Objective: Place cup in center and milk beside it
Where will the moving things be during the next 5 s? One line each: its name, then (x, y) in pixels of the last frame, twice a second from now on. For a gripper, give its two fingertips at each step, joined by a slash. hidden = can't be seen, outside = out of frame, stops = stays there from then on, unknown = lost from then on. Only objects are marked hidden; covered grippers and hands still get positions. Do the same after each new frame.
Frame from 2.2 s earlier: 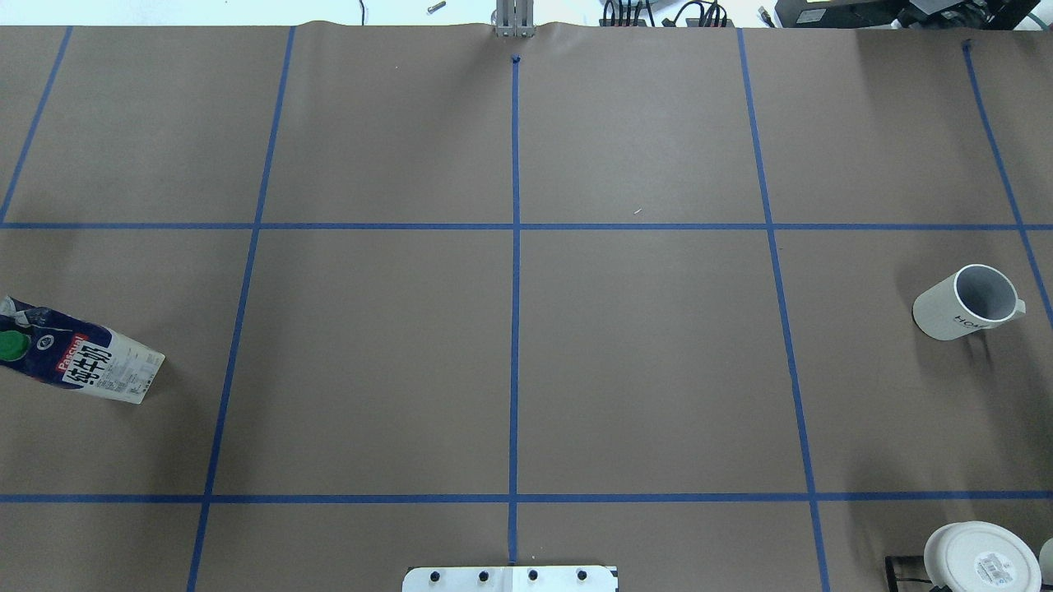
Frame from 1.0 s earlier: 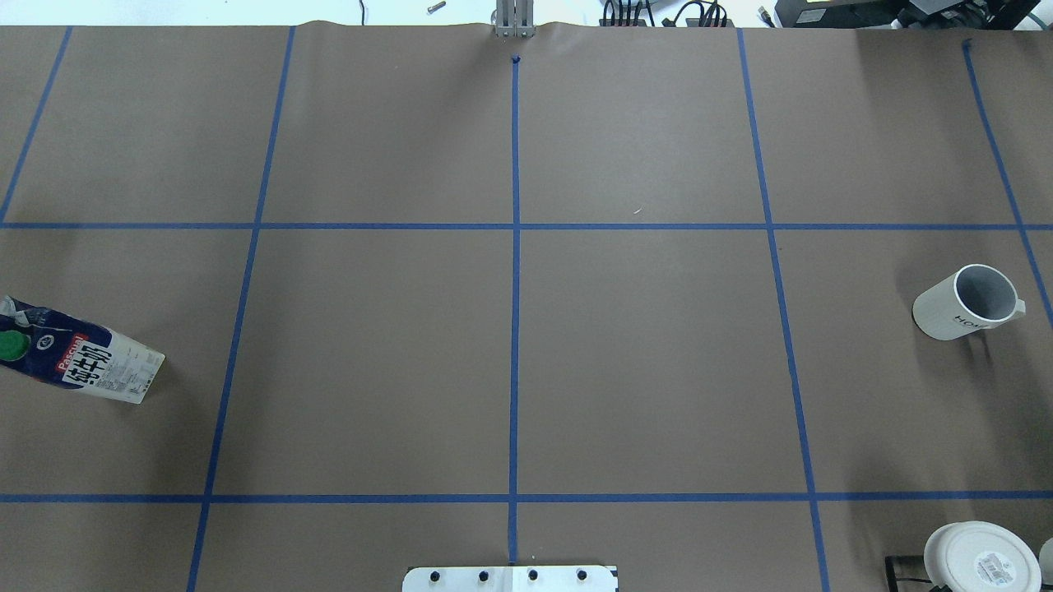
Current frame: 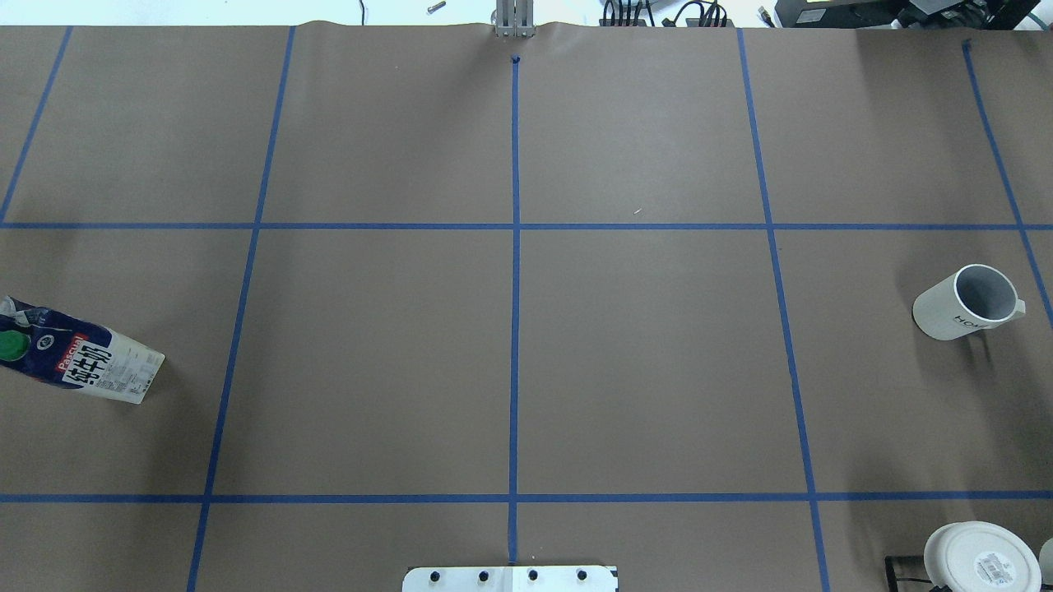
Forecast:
white mug: (966, 303) (966, 303) (966, 303) (966, 303) (966, 303) (966, 303) (966, 303) (963, 302) (960, 301) (957, 300) (944, 280)
robot's right gripper: outside outside outside (1010, 241)/outside (1012, 278)/outside (1018, 295)/outside (983, 287)/(1046, 303) (979, 294)/(1042, 312) (981, 298)/(1042, 316) (994, 307)/(1016, 313) (1000, 285)/(1002, 286)

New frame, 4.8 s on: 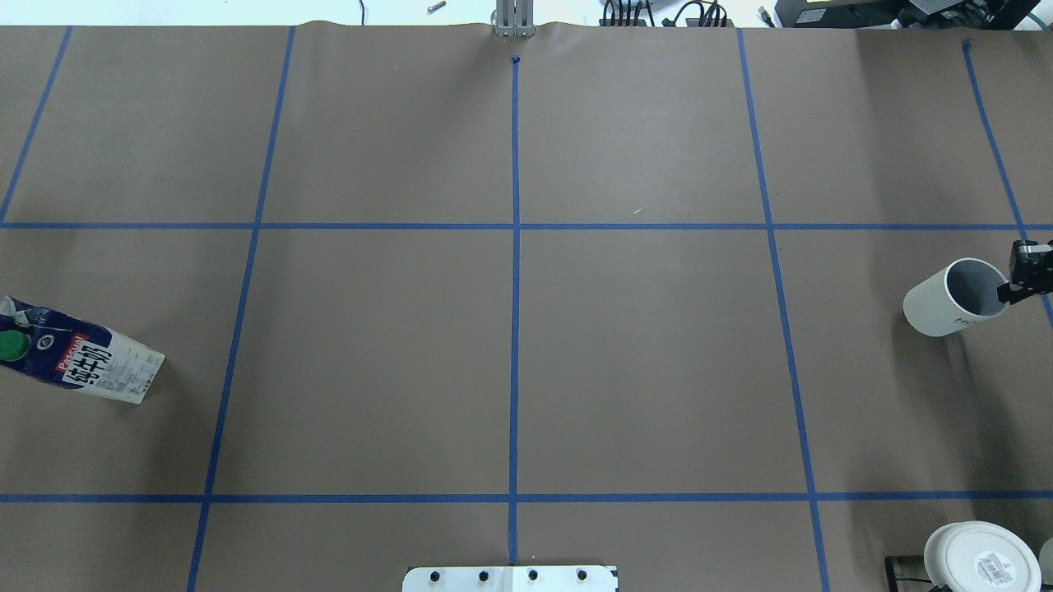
white mug: (956, 298) (887, 245) (681, 224) (626, 226) (572, 228) (547, 230) stops
robot's left gripper: outside outside outside outside outside outside outside outside outside outside/(11, 253) outside/(30, 278)
robot's right gripper: (1003, 298)/(1005, 299) (945, 240)/(947, 241) (721, 223)/(723, 224) (610, 221)/(612, 222) (579, 227)/(581, 228) (567, 230)/(572, 232) (544, 210)/(592, 230) (582, 169)/(642, 199) (646, 165)/(705, 197) (707, 170)/(767, 198) (758, 176)/(819, 200)

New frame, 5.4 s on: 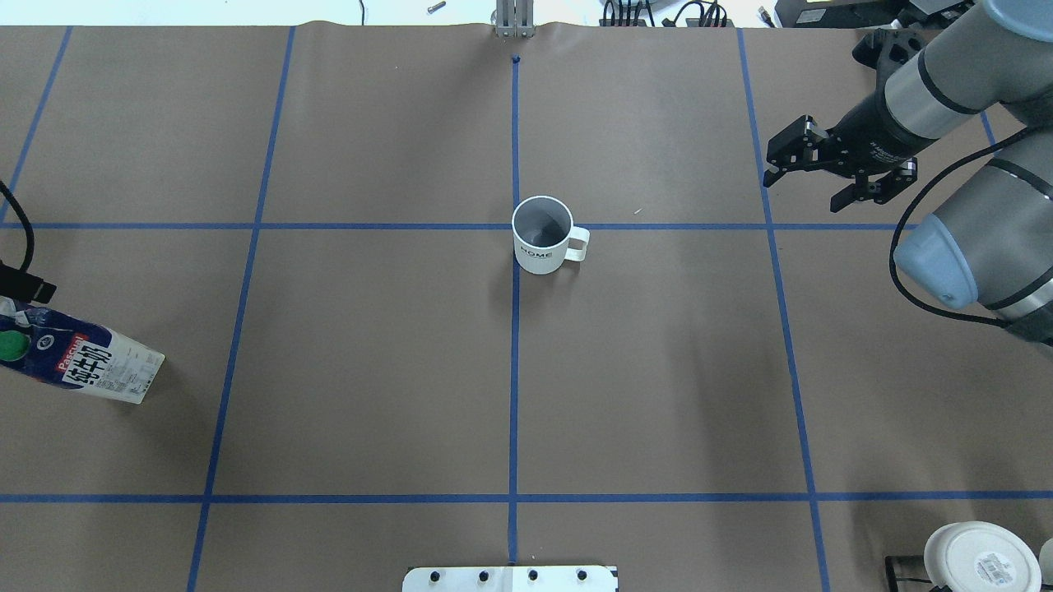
blue and white milk carton: (77, 354) (77, 354) (77, 354) (77, 354) (77, 354) (78, 353) (80, 351) (84, 337) (153, 263) (251, 230) (403, 212)
robot's left gripper: outside/(47, 291) outside/(65, 305) (4, 285)/(69, 311) (16, 298)/(79, 324) (19, 310)/(81, 337) (12, 316)/(73, 342) (32, 323)/(66, 338) (23, 307)/(57, 318) (110, 214)/(147, 217) (268, 190)/(304, 187) (379, 166)/(413, 161)
robot's right gripper: (767, 181)/(829, 204) (766, 187)/(827, 210) (755, 199)/(816, 220) (750, 204)/(812, 224) (749, 207)/(810, 227) (747, 208)/(808, 228) (745, 210)/(806, 230) (748, 204)/(809, 223) (760, 191)/(821, 212) stops

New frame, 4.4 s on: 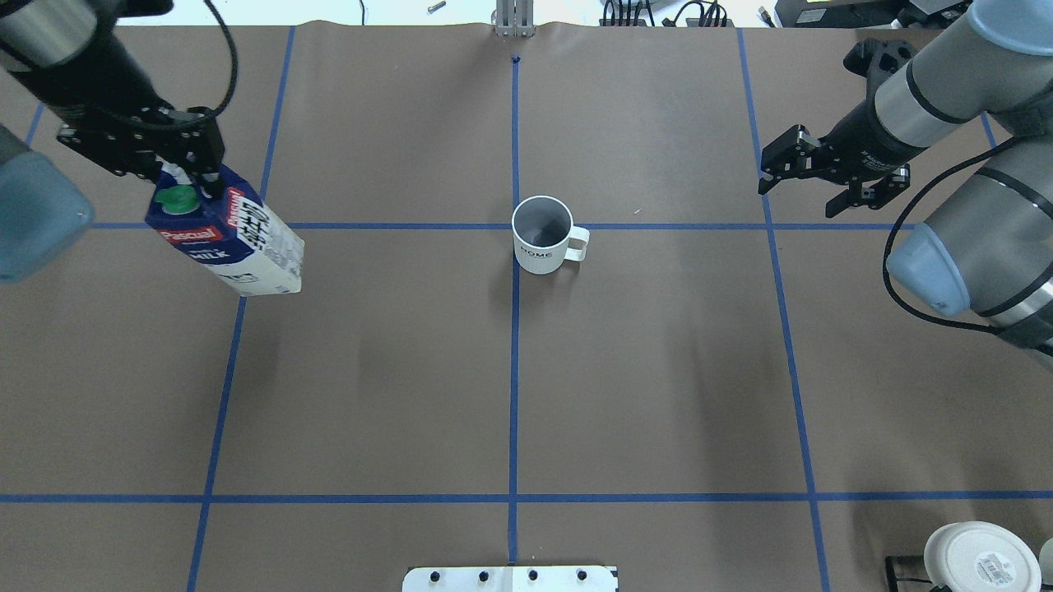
blue and white milk carton: (225, 233) (396, 213) (451, 205) (465, 205) (470, 211) stops
robot's left gripper: (245, 191)/(282, 188) (368, 170)/(402, 166) (428, 168)/(461, 163) (438, 174)/(470, 170) (443, 182)/(476, 179) (424, 177)/(492, 172) (369, 154)/(439, 150) (173, 117)/(243, 120) outside/(7, 130) outside outside
robot's right gripper: (764, 188)/(825, 210) (765, 189)/(826, 211) (763, 190)/(825, 211) (763, 188)/(824, 210) (763, 188)/(825, 209) (766, 187)/(828, 208) (783, 164)/(846, 185) (846, 178)/(912, 193) (973, 198)/(1042, 203) outside outside

